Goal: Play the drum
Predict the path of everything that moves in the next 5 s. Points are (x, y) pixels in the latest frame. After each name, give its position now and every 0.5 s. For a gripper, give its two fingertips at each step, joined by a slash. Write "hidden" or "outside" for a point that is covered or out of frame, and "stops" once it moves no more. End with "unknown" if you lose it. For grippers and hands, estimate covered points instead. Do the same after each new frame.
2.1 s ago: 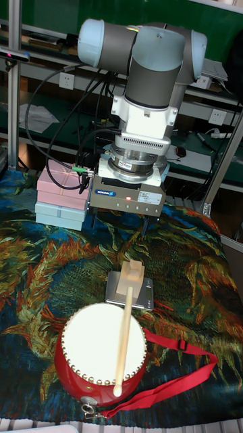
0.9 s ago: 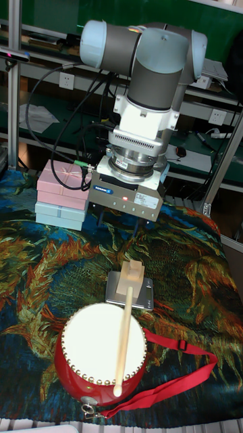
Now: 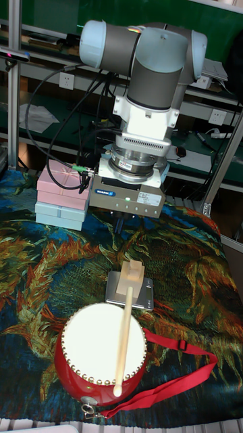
robot gripper: (116, 233)/(120, 234) (112, 231)/(116, 232) (108, 228)/(113, 230) (104, 221)/(108, 223) (103, 219)/(107, 221) (108, 225)/(112, 226) (110, 228)/(114, 230) (107, 231)/(111, 232) (106, 237)/(110, 239) (108, 244)/(114, 246) (116, 251)/(121, 253)

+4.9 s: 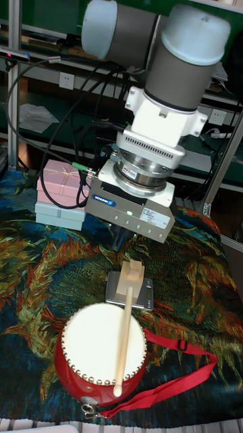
robot gripper: (112, 249)/(118, 251) (129, 258)/(135, 260) (142, 272)/(148, 273) (141, 280)/(151, 283) (135, 284)/(150, 289) (135, 291)/(151, 295) (133, 297)/(151, 301) (129, 297)/(146, 301) (128, 295)/(142, 298) (127, 291)/(141, 294) (126, 287)/(139, 290)

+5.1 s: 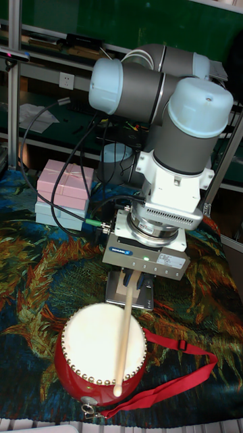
robot gripper: (126, 287)/(139, 289) (129, 289)/(142, 292) (132, 291)/(145, 294) (129, 294)/(145, 297) (125, 297)/(144, 301) (122, 300)/(143, 304) (120, 304)/(142, 309) (119, 309)/(142, 313) (119, 311)/(139, 315) (121, 311)/(136, 314) (122, 311)/(133, 313)

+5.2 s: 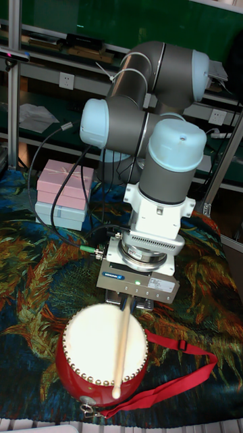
wooden drumstick: (123, 343) (121, 338) (119, 333) (117, 328) (119, 316) (121, 303) (122, 293) (123, 291) (124, 301) (125, 307) (125, 298)
robot gripper: (123, 311)/(132, 313) (121, 306)/(131, 308) (120, 301)/(130, 303) (119, 296)/(129, 298) (121, 285)/(131, 287) (123, 273)/(133, 276) (125, 264)/(135, 267) (125, 264)/(135, 266) (124, 282)/(133, 284) (123, 294)/(132, 297) (123, 285)/(132, 287)

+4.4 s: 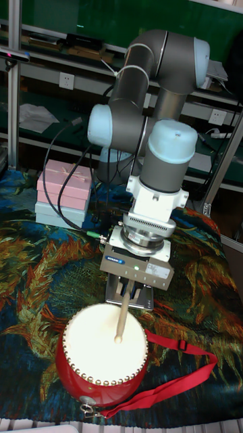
wooden drumstick: (125, 308) (125, 300) (126, 291) (129, 284) (129, 292) (129, 300) (129, 308) (129, 316) (128, 325) (129, 332) (129, 338)
robot gripper: (123, 296)/(132, 299) (123, 287)/(132, 289) (124, 276)/(134, 278) (127, 267)/(138, 269) (127, 274)/(138, 276) (127, 280)/(137, 283) (126, 287)/(137, 289) (126, 294)/(137, 296) (126, 301)/(136, 303) (126, 307)/(136, 309) (126, 312)/(136, 315)

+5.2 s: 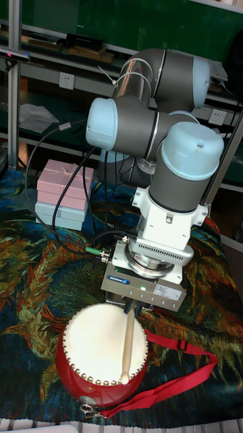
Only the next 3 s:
wooden drumstick: (129, 340) (129, 344) (128, 349) (128, 353) stops
robot gripper: (126, 314)/(136, 317) (126, 315)/(137, 318) (126, 316)/(138, 319) (126, 318)/(139, 320) (127, 311)/(139, 314) (125, 302)/(135, 304) (121, 290)/(129, 292)

